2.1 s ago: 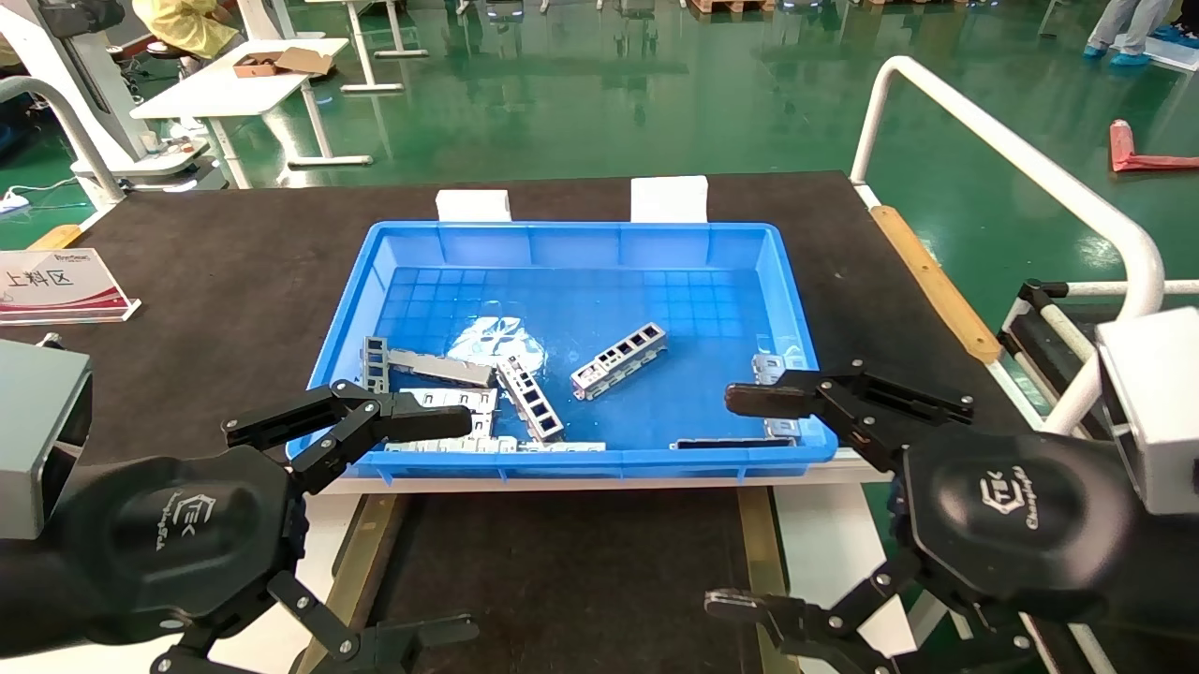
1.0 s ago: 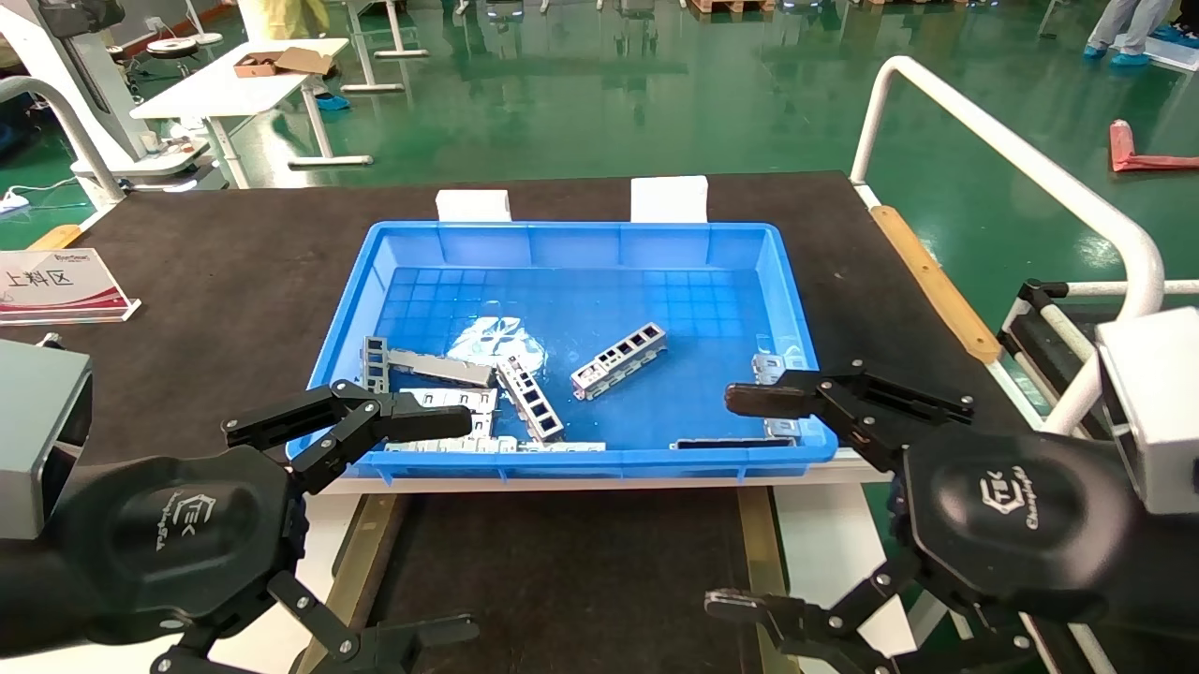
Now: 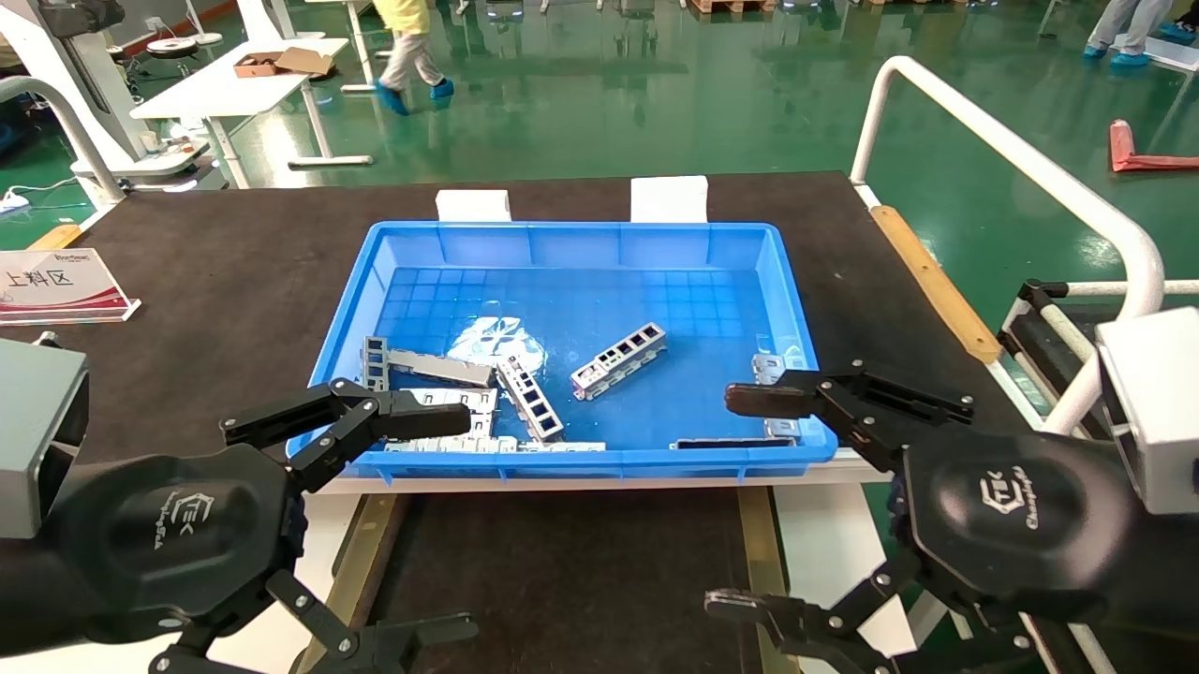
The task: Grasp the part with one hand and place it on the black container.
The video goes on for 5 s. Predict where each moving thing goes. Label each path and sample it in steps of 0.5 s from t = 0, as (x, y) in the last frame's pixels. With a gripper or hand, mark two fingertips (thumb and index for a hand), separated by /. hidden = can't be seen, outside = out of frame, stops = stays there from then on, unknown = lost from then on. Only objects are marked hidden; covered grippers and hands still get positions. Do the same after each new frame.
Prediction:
gray metal part with square holes: (618, 361) (618, 361) (618, 361) (618, 361) (618, 361) (618, 361) (618, 361) (618, 361) (633, 333) (653, 298) (683, 333)
robot's left gripper: (456, 590)/(453, 430) (496, 552)/(484, 413) (566, 459)/(537, 360) (607, 382)/(567, 315) (625, 363)/(583, 310) (621, 374)/(577, 327) (611, 385)/(568, 342) (604, 386)/(571, 355) (609, 367)/(593, 353) (629, 320)/(619, 311) (643, 341)/(634, 329)
robot's right gripper: (786, 584)/(788, 425) (786, 584)/(788, 425) (786, 584)/(788, 425) (786, 584)/(788, 425) (786, 584)/(788, 425) (786, 584)/(788, 425) (783, 580)/(786, 427) (769, 558)/(773, 440) (756, 519)/(758, 469) (754, 499)/(754, 487) (754, 497)/(754, 489)

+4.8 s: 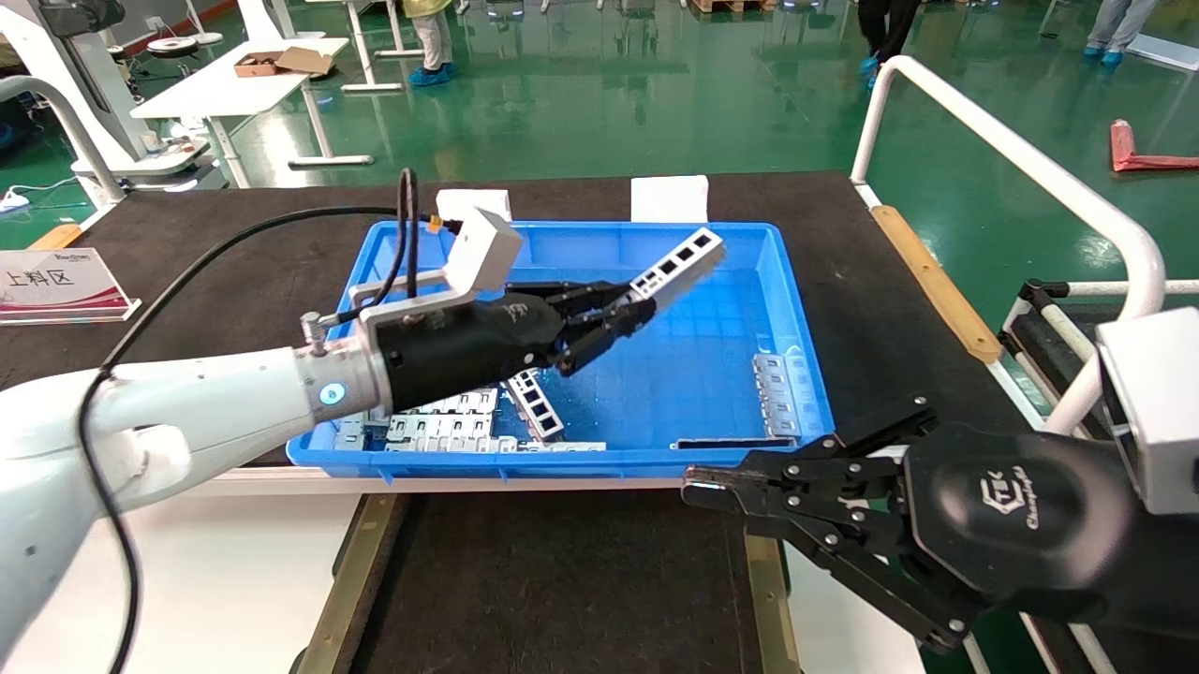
gray metal part with square holes: (667, 277) (706, 416) (680, 601) (645, 584) (610, 567) (594, 563) (591, 568) (589, 574) (593, 578) stops
human hand on the left: outside outside outside outside (654, 21)/(648, 26) (580, 33)/(574, 39) (456, 55)/(449, 62) (332, 76)/(325, 84) outside outside outside
human hand on the right: outside outside outside outside (764, 7)/(768, 13) (693, 40)/(698, 44) (575, 93)/(582, 97) (456, 147)/(465, 149) (319, 168)/(332, 174) (258, 177)/(271, 184) (271, 183)/(281, 186)
robot's left gripper: (637, 314)/(627, 304) (649, 437)/(641, 422) (630, 618)/(621, 602) (599, 653)/(588, 644) (587, 605)/(575, 602) (589, 579)/(577, 580) (583, 584)/(571, 586) (583, 599)/(571, 601) (591, 602)/(571, 605) (609, 603)/(567, 601) (634, 638)/(578, 614)
robot's right gripper: (754, 497)/(754, 489) (754, 497)/(754, 489) (754, 497)/(754, 489) (754, 497)/(754, 489) (754, 497)/(754, 489) (754, 497)/(754, 489) (754, 497)/(754, 489) (754, 497)/(754, 489) (754, 505)/(755, 482) (760, 535)/(763, 456) (776, 570)/(780, 433)

